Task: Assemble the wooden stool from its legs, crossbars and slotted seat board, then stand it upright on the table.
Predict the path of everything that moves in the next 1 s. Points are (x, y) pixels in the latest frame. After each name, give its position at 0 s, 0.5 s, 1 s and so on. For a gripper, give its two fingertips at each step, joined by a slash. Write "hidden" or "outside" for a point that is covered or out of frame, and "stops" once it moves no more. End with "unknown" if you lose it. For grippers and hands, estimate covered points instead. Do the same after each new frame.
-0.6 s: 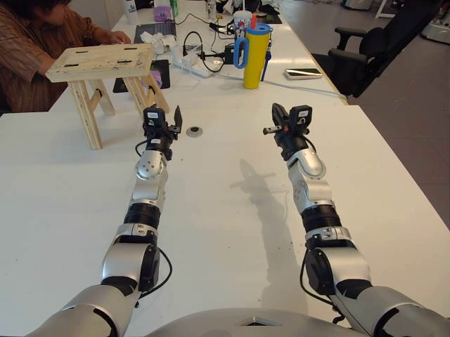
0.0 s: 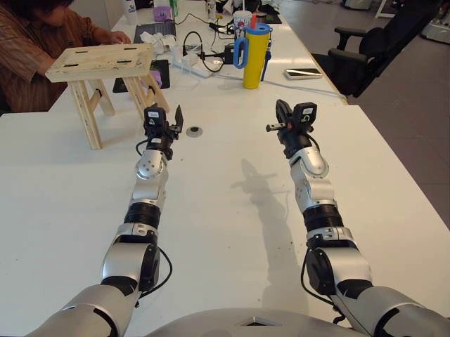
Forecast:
left gripper: (155, 104)/(179, 105) (155, 105)/(179, 106) (141, 117)/(165, 117)
right gripper: (278, 100)/(281, 100) (291, 104)/(294, 103) (300, 121)/(302, 121)

